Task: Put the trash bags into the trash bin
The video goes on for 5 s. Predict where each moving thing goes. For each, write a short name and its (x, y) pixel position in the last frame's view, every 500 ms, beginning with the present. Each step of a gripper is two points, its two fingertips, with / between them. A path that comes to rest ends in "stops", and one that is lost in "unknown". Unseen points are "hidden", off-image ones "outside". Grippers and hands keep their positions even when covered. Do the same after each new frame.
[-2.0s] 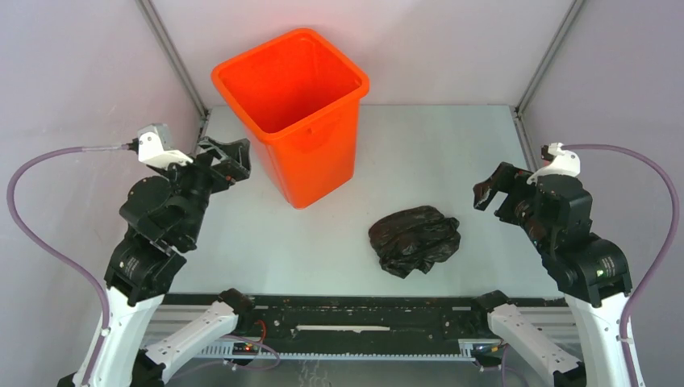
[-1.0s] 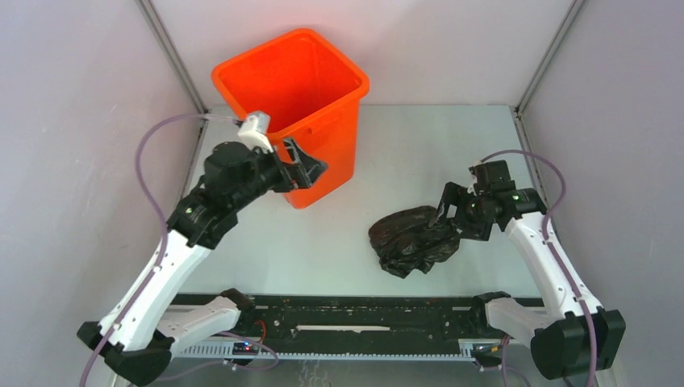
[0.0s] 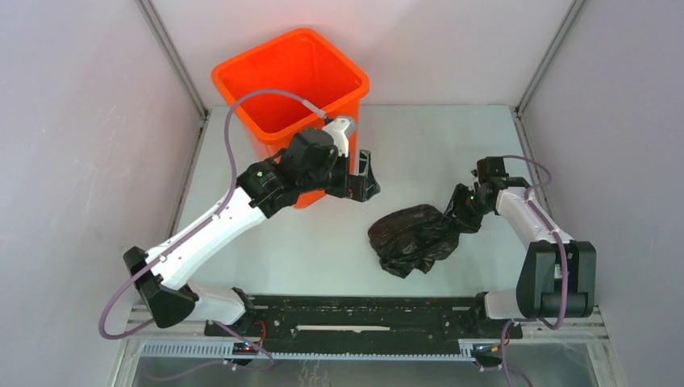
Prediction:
black trash bag: (413, 238) (385, 241) (385, 229) (390, 214) (361, 199) (390, 175) (391, 179) (390, 182) (396, 197) (399, 197) (406, 203)
robot's left gripper: (348, 181)/(377, 188) (350, 177)/(378, 185) (377, 217)/(403, 235) (375, 224)/(381, 228) (364, 185)/(364, 185) (372, 161)/(372, 161) (370, 165)/(370, 165) (362, 163)/(362, 163) (335, 171)/(359, 167) (355, 178)/(378, 203) (362, 168)/(374, 184)
robot's right gripper: (440, 223)/(453, 231) (417, 224)/(417, 224) (402, 203)/(402, 203) (405, 191)/(405, 191) (424, 171)/(431, 173) (424, 211)/(446, 212) (416, 217)/(436, 215) (413, 203)/(413, 203) (430, 193)/(430, 193) (425, 171)/(425, 171) (426, 171)/(426, 171)

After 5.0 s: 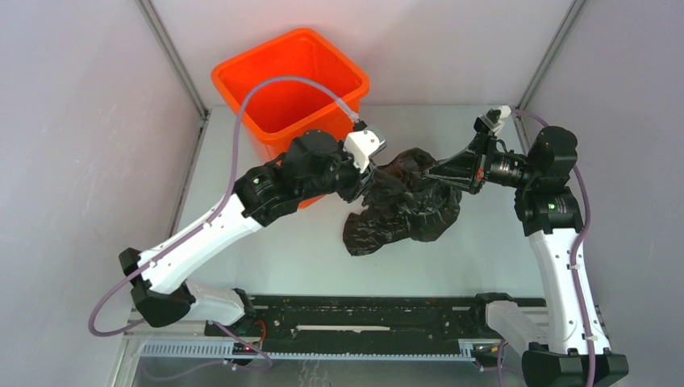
black trash bag: (406, 203) (381, 197) (363, 196) (348, 195) (358, 179) (359, 180) (359, 181) (412, 144) (458, 121) (446, 167) (392, 192)
robot's left gripper: (367, 171)/(374, 179) (343, 165)/(343, 165) (330, 138)/(330, 138) (352, 122)/(352, 122) (334, 103)/(334, 103) (335, 78)/(335, 78) (343, 91)/(343, 91) (373, 118)/(373, 118) (310, 74)/(310, 74) (336, 186)/(336, 186) (321, 123)/(321, 123)
robot's right gripper: (426, 171)/(426, 171) (410, 156)/(413, 159) (422, 163)/(446, 168) (406, 234)/(422, 239) (385, 208)/(398, 211) (385, 186)/(394, 185) (390, 184)/(390, 184) (457, 166)/(457, 166) (514, 186)/(514, 186) (441, 225)/(441, 225) (446, 194)/(446, 194)

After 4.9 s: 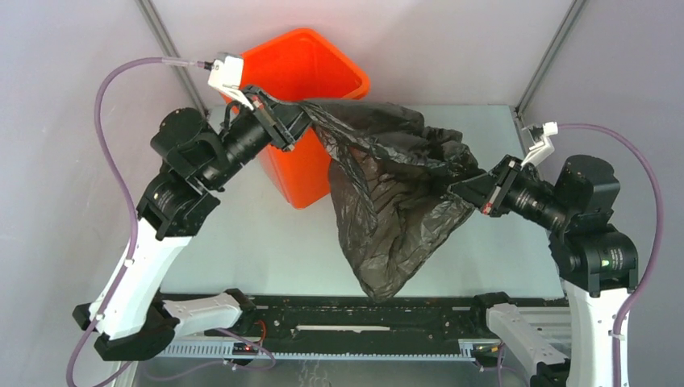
black trash bag: (393, 187) (385, 210) (366, 172) (369, 187) (367, 200) (376, 198) (373, 201) (392, 188) (420, 192) (435, 186) (432, 173)
robot's left gripper: (323, 105)/(323, 105) (313, 160)/(313, 160) (298, 135)/(298, 135) (324, 89)/(324, 89) (373, 110)/(373, 110) (405, 104)/(405, 104) (420, 116)/(420, 116) (339, 137)/(371, 145) (316, 167)/(338, 186) (372, 191)/(380, 225) (351, 192)/(365, 220)
robot's right gripper: (449, 185)/(449, 185) (429, 208)/(429, 208) (427, 200)/(427, 200) (428, 184)/(428, 184) (410, 184)/(410, 184) (387, 169)/(399, 175) (390, 171)/(394, 171) (423, 161)/(423, 161) (434, 148)/(434, 148) (428, 111)/(428, 111) (456, 62)/(456, 62)

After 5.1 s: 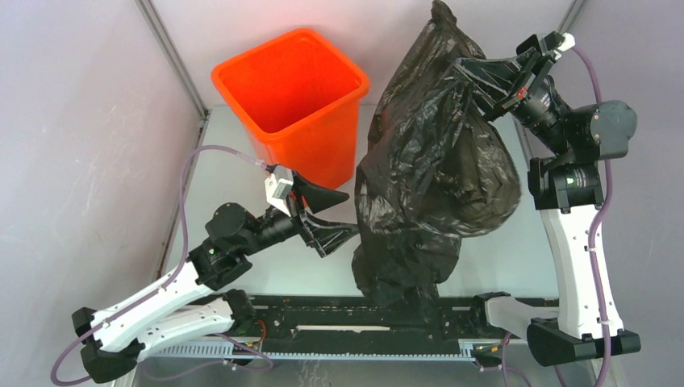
black trash bag: (432, 171) (417, 139) (397, 133) (378, 128) (378, 123) (390, 94) (342, 72) (315, 77) (316, 79) (321, 84) (324, 89)
robot's left gripper: (349, 196)/(362, 224) (358, 210)/(370, 241) (355, 177)/(381, 200) (353, 140)/(383, 157) (377, 98)/(377, 98) (291, 0)/(291, 0) (295, 11)/(295, 11) (267, 60)/(286, 57) (244, 111)/(279, 103) (249, 140)/(265, 121) (260, 128)/(262, 120)
robot's right gripper: (456, 60)/(456, 60) (455, 42)/(455, 42) (419, 43)/(419, 43) (416, 41)/(416, 41) (417, 44)/(417, 44) (417, 68)/(417, 68) (362, 29)/(362, 29) (335, 22)/(335, 22) (340, 22)/(340, 22) (343, 41)/(343, 41) (352, 43)/(352, 43)

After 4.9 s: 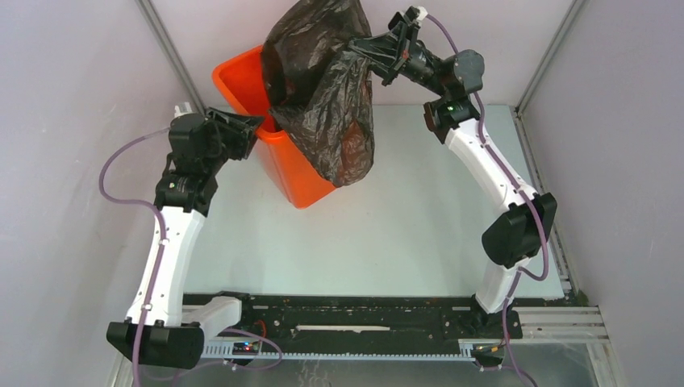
black trash bag: (322, 88) (332, 97) (357, 108) (358, 116) (374, 121) (389, 126) (383, 123) (380, 122) (382, 124) (379, 127) (377, 128)
orange trash bin: (297, 111) (316, 117) (334, 132) (343, 138) (359, 141) (373, 143) (370, 143) stops
robot's left gripper: (258, 130)/(262, 118) (289, 141)/(290, 136) (310, 155)/(311, 149) (324, 165)/(325, 160) (343, 180)/(345, 177) (339, 168)/(341, 164) (303, 162)/(318, 156) (349, 105)/(371, 117) (394, 133)/(396, 133) (364, 125)/(364, 125) (362, 131)/(362, 131)
robot's right gripper: (349, 44)/(349, 44) (351, 51)/(351, 51) (379, 57)/(379, 57) (367, 70)/(367, 70) (355, 84)/(355, 84) (391, 76)/(391, 76) (394, 74)/(394, 74) (389, 84)/(389, 84) (391, 88)/(391, 88) (410, 93)/(418, 104) (405, 136)/(420, 132)

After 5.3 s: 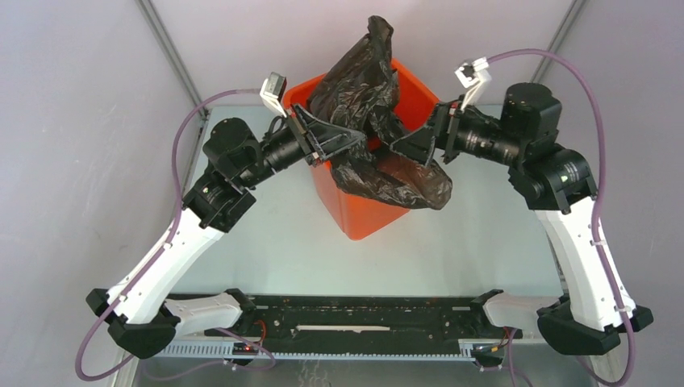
black trash bag: (375, 127) (371, 129) (367, 130) (369, 135) (371, 136) (374, 136) (370, 120) (362, 95) (361, 106) (362, 117) (363, 122)
robot's left gripper: (362, 133)/(362, 133) (343, 136)/(343, 136) (279, 146)/(291, 146) (329, 121)/(363, 124) (335, 107)/(362, 111) (350, 113)/(367, 116) (330, 101)/(330, 101) (295, 94)/(295, 94) (296, 151)/(296, 151) (304, 164)/(304, 164) (305, 173)/(305, 173)
robot's right gripper: (393, 145)/(411, 136) (404, 132)/(404, 132) (409, 115)/(409, 115) (403, 116)/(403, 116) (404, 118)/(404, 118) (403, 118)/(403, 118) (427, 91)/(427, 91) (433, 76)/(433, 76) (446, 111)/(446, 111) (437, 133)/(451, 149) (436, 166)/(436, 166)

